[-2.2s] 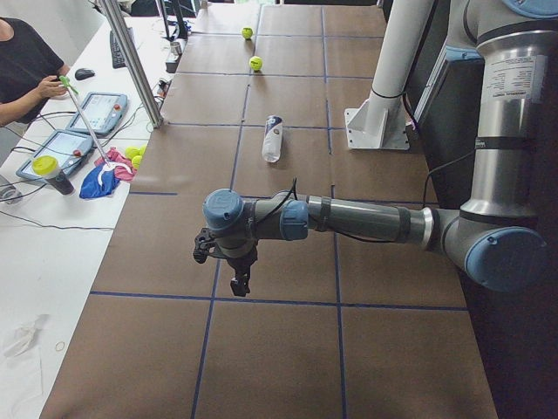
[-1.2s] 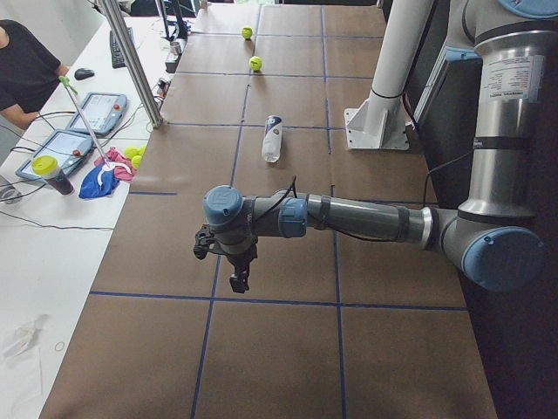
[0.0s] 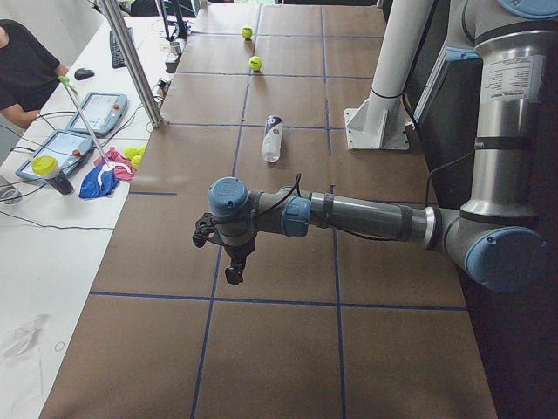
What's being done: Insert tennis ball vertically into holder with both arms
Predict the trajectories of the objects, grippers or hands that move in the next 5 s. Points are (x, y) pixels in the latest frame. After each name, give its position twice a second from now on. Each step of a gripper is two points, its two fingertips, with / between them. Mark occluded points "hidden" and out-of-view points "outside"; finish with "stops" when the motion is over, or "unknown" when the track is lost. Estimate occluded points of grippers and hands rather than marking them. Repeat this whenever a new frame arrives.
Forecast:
robot's left gripper: (240, 280)/(251, 252) (236, 261)/(251, 237) (231, 206)/(252, 191) (246, 150)/(267, 142) (263, 117)/(283, 114) (262, 115)/(282, 116) (266, 117)/(285, 120) (266, 122)/(285, 125) (263, 127)/(281, 131) (263, 131)/(281, 135) (264, 121)/(277, 125)

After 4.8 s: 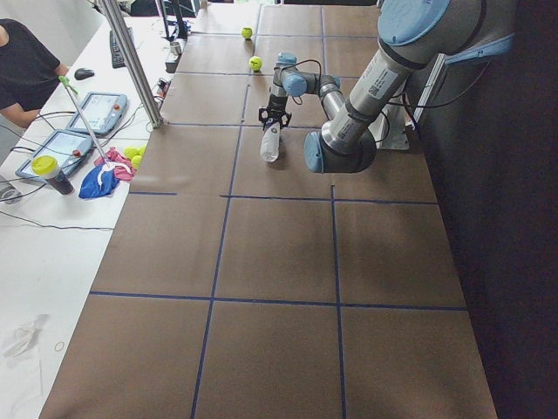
clear tennis ball can: (271, 139) (269, 124) (268, 108) (266, 93) (267, 98) (268, 104) stops
robot's left gripper: (265, 130)/(278, 133) (263, 101)/(276, 104) (256, 76)/(269, 74) (256, 79)/(267, 74) (257, 93)/(269, 86) (258, 97)/(270, 90) stops
robot's right gripper: (281, 1)/outside (280, 1)/outside outside outside (267, 9)/(265, 4) (256, 24)/(254, 16) (248, 42)/(247, 33) (253, 56)/(252, 47) (258, 64)/(256, 55) (258, 68)/(256, 58) (255, 63)/(253, 57)

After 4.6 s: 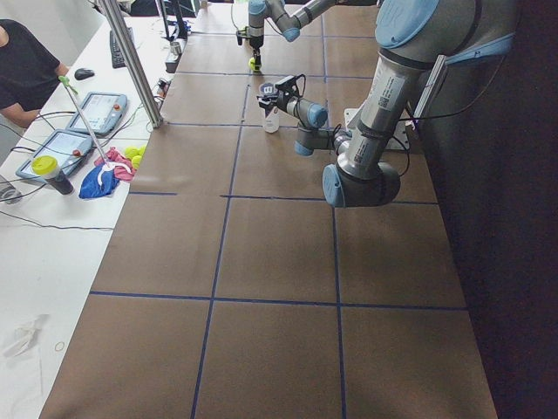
yellow tennis ball: (255, 63) (259, 63) (263, 62) (266, 62) (267, 67) (267, 73) (269, 88) (273, 111) (275, 123) stops
robot's right gripper: (258, 67)/(256, 59) (255, 61)/(253, 55) (260, 58)/(259, 54) (267, 65)/(268, 63) (271, 71)/(273, 69) (269, 77)/(271, 75) (267, 81)/(269, 79) (268, 82)/(270, 78) (268, 80)/(270, 76) (256, 54)/(259, 50) (252, 35)/(253, 29)

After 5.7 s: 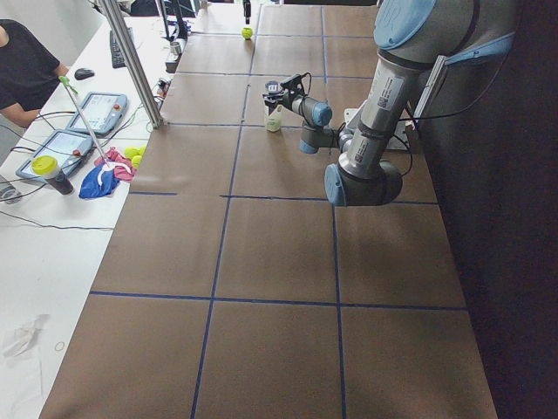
yellow tennis ball: (247, 33) (247, 33) (247, 33) (247, 33) (246, 33) (246, 32) (247, 36) (249, 40) (255, 53) (261, 67) (266, 70)
robot's right gripper: (249, 22)/(247, 15) (249, 26)/(247, 17) (250, 29)/(247, 19) (251, 35)/(248, 24) (250, 34)/(247, 23) (249, 33)/(247, 25) (243, 29)/(241, 21) (249, 37)/(249, 34) (257, 55)/(259, 54) (262, 66)/(265, 65) (268, 74)/(270, 72)

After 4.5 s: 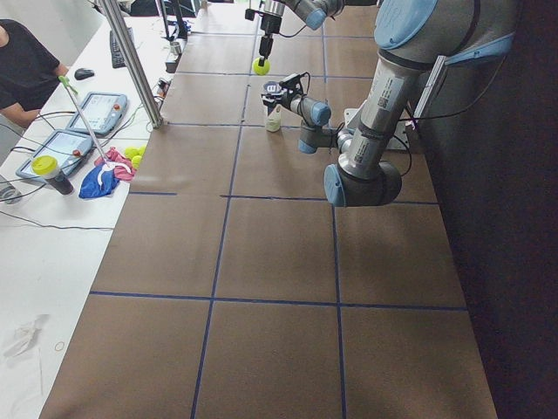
yellow tennis ball: (261, 66) (265, 70) (270, 73) (273, 81) (273, 103) (273, 113) stops
robot's left gripper: (262, 95)/(278, 87) (261, 96)/(276, 88) (261, 96)/(276, 88) (261, 96)/(277, 88) (262, 96)/(277, 88) (262, 94)/(277, 85) (261, 79)/(277, 70) (246, 69)/(263, 58) (222, 95)/(237, 84) (198, 133)/(212, 119) (187, 175)/(200, 157)
robot's right gripper: (261, 65)/(264, 65) (268, 73)/(270, 72) (273, 75)/(275, 74) (274, 76)/(276, 74) (273, 75)/(276, 73) (270, 70)/(274, 67) (255, 40)/(260, 39) (249, 19)/(254, 17) (250, 11)/(254, 7) (250, 8)/(253, 3) (251, 6)/outside

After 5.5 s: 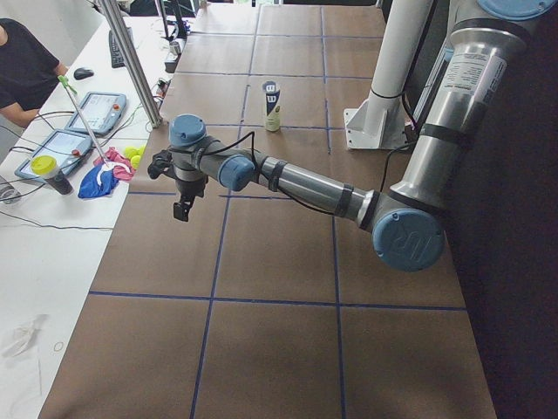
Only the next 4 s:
robot's left gripper: (187, 220)/(201, 198) (207, 251)/(217, 224) (239, 281)/(243, 252) (245, 287)/(249, 257) (245, 287)/(249, 258) (245, 280)/(247, 249) (244, 282)/(246, 251) (250, 285)/(251, 254) (255, 278)/(257, 248)
robot's right gripper: (256, 5)/outside (265, 4)/outside (270, 3)/outside (271, 3)/outside (271, 4)/outside (273, 7)/(272, 1) (276, 5)/outside (280, 2)/outside (282, 1)/outside

